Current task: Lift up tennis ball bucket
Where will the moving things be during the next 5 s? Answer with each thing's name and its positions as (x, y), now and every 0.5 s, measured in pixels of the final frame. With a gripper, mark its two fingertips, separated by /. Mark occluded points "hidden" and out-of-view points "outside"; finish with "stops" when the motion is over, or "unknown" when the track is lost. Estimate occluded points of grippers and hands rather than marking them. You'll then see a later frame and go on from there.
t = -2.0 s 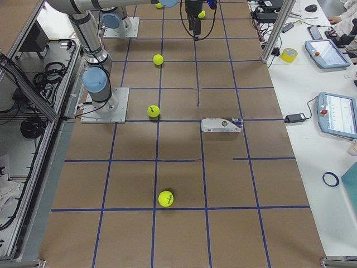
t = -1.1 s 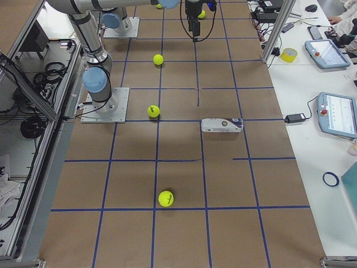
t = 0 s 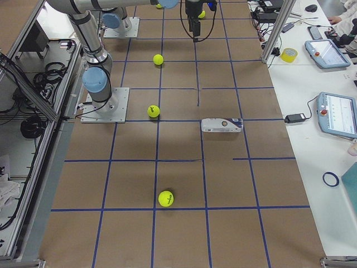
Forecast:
left gripper: (196, 42)/(196, 39) (196, 42)/(196, 38) (196, 42)/(196, 38) (196, 42)/(196, 38) (195, 42)/(195, 38) (195, 42)/(195, 38) (195, 42)/(195, 38) (196, 42)/(196, 38) (203, 54)/(203, 50) (217, 78)/(217, 74) (232, 103)/(231, 97)

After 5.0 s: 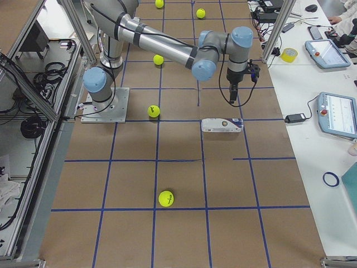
white tennis ball can: (222, 125) (222, 125) (222, 125) (222, 124) (222, 123) (222, 119) (223, 105) (220, 92) (218, 78) (215, 67) (211, 62)
left gripper: (232, 104)/(231, 98) (242, 122)/(242, 116) (242, 131)/(241, 125) (241, 131)/(240, 125) (241, 129)/(240, 124) (241, 123)/(239, 119) (241, 106)/(238, 102) (236, 88)/(233, 85) (231, 70)/(227, 67) (225, 56)/(220, 54) (218, 50)/(213, 49)

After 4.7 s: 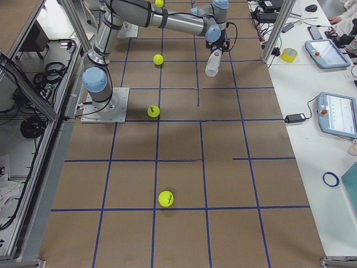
white tennis ball can: (214, 63) (209, 61) (205, 59) (201, 57) (199, 56) stops
left gripper: (221, 51)/(216, 50) (215, 49)/(209, 48) (209, 48)/(203, 47) (203, 46)/(197, 46) (202, 45)/(196, 45) (208, 45)/(201, 44) (213, 45)/(207, 43) (219, 47)/(213, 45) (225, 50)/(220, 47) (231, 53)/(226, 50) (222, 47)/(219, 44)

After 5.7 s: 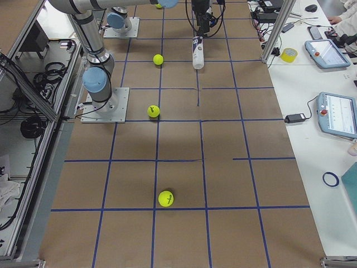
white tennis ball can: (198, 53) (203, 45) (210, 36) (217, 26) (218, 27) (214, 33) (212, 36) stops
left gripper: (205, 35)/(203, 32) (200, 35)/(199, 31) (197, 35)/(197, 31) (197, 36)/(197, 32) (196, 38)/(196, 34) stops
right gripper: (197, 38)/(200, 38) (203, 30)/(205, 30) (209, 23)/(211, 23) (215, 15)/(218, 15) (215, 18)/(218, 18) (212, 26)/(215, 26) (210, 30)/(212, 29) (208, 32)/(211, 31) outside outside outside

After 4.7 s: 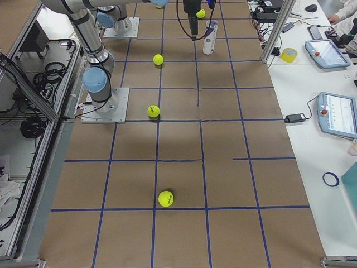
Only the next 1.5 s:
left gripper: (194, 40)/(194, 36) (197, 39)/(197, 35) (200, 38)/(200, 34) (203, 36)/(203, 32)

